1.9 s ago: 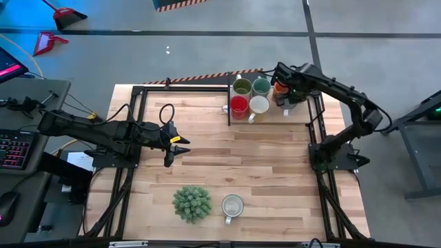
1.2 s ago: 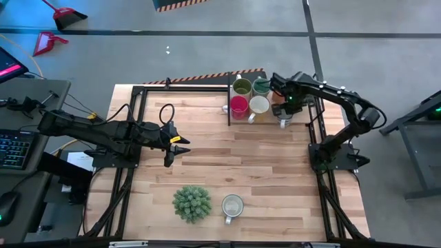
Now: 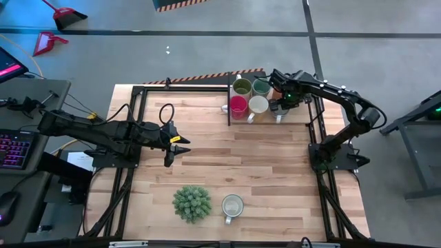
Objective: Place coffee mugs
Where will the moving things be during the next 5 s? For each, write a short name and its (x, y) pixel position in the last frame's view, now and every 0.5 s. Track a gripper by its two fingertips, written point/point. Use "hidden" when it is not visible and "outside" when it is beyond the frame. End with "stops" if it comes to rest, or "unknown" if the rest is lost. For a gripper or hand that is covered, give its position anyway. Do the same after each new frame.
robot's left gripper: (190, 143)/(191, 150) (190, 143)/(191, 150) (190, 143)/(191, 150) (190, 144)/(191, 150) (191, 144)/(191, 150) (203, 144)/(203, 150) (218, 178)/(217, 185) (231, 191)/(232, 198) (229, 192)/(230, 198) (229, 196)/(230, 202) (233, 196)/(233, 199)
robot's right gripper: (286, 108)/(287, 108) (285, 108)/(289, 107) (284, 107)/(288, 106) (285, 97)/(289, 96) (284, 108)/(288, 107) (284, 125)/(286, 122) (292, 115)/(295, 112) (293, 117)/(295, 114) (296, 119)/(298, 116) stops

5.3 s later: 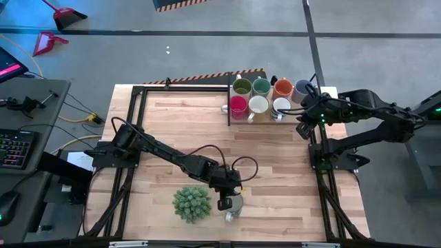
grey mug with white handle: (233, 205) (242, 174) (246, 172) (254, 169) (257, 167) (256, 167) (256, 167) (256, 167) stops
robot's left gripper: (235, 193)/(235, 194) (243, 165)/(243, 165) (248, 162)/(248, 162) (260, 159)/(260, 159) (258, 158)/(258, 158) (257, 158)/(257, 158) (256, 158)/(256, 158) (257, 159)/(257, 159) (259, 158)/(259, 160) (264, 150)/(265, 157) (261, 141)/(261, 150)
robot's right gripper: (297, 118)/(300, 115) (300, 117)/(303, 114) (307, 106)/(311, 104) (307, 107)/(310, 105) (306, 108)/(309, 106) (303, 107)/(305, 104) (302, 108)/(305, 105) stops

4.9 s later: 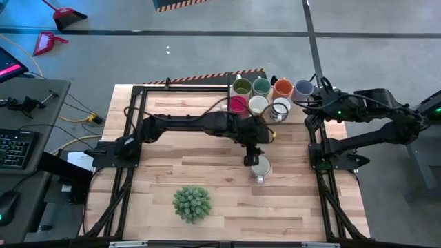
robot's left gripper: (263, 144)/(264, 152) (242, 136)/(242, 144) (226, 118)/(227, 126) (223, 97)/(224, 105) (229, 111)/(230, 119) (223, 124)/(224, 132) (224, 136)/(224, 144) (222, 136)/(223, 144) (221, 141)/(221, 150) (210, 138)/(210, 147) (210, 138)/(210, 147)
robot's right gripper: (304, 110)/(306, 107) (303, 112)/(306, 109) (303, 109)/(306, 106) (303, 106)/(306, 103) (302, 108)/(305, 105) (290, 117)/(292, 115) (272, 140)/(274, 137) (266, 153)/(267, 149) (264, 157)/(265, 154) (261, 157)/(263, 153) (260, 161)/(261, 157)

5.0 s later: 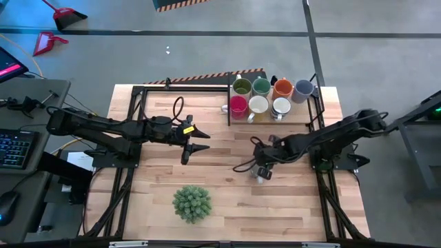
grey mug with white handle: (260, 167) (262, 165) (263, 163) (281, 148) (296, 131) (304, 118) (305, 111) (303, 110) stops
robot's right gripper: (260, 161)/(261, 157) (258, 161)/(259, 159) (264, 155)/(264, 155) (281, 141)/(281, 141) (301, 124)/(301, 124) (313, 112)/(313, 112) (314, 107)/(314, 107) (313, 104)/(313, 104) (305, 110)/(305, 110) (307, 108)/(307, 108) (307, 107)/(307, 107)

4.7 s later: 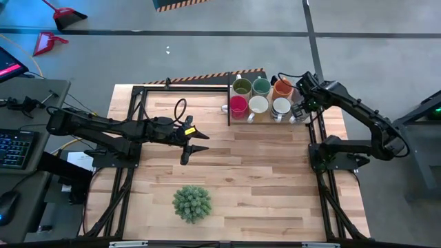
robot's right gripper: (307, 107)/(307, 107) (306, 107)/(306, 107) (307, 107)/(307, 107) (307, 111)/(307, 111) (306, 108)/(306, 108) (307, 108)/(309, 107) (307, 106)/(310, 105) (306, 102)/(309, 102) (300, 93)/(303, 93) (298, 110)/(300, 109) (291, 108)/(294, 108)

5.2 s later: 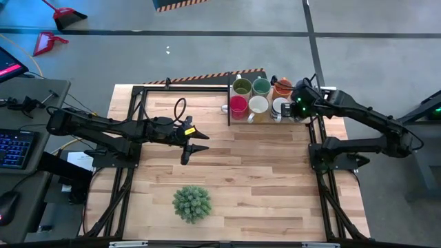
robot's left gripper: (209, 139)/(209, 148) (209, 139)/(209, 148) (209, 139)/(209, 148) (209, 139)/(209, 148) (209, 139)/(209, 148) (209, 139)/(209, 148) (209, 139)/(209, 148) (209, 140)/(209, 148) (209, 140)/(209, 148) (201, 129)/(201, 138) (200, 128)/(200, 136)
robot's right gripper: (290, 111)/(293, 111) (290, 117)/(293, 117) (289, 120)/(292, 120) (290, 119)/(293, 119) (289, 118)/(292, 118) (289, 119)/(292, 119) (289, 118)/(292, 118) (287, 119)/(289, 119) (280, 125)/(281, 125) (275, 122)/(276, 122) (277, 137)/(277, 136)

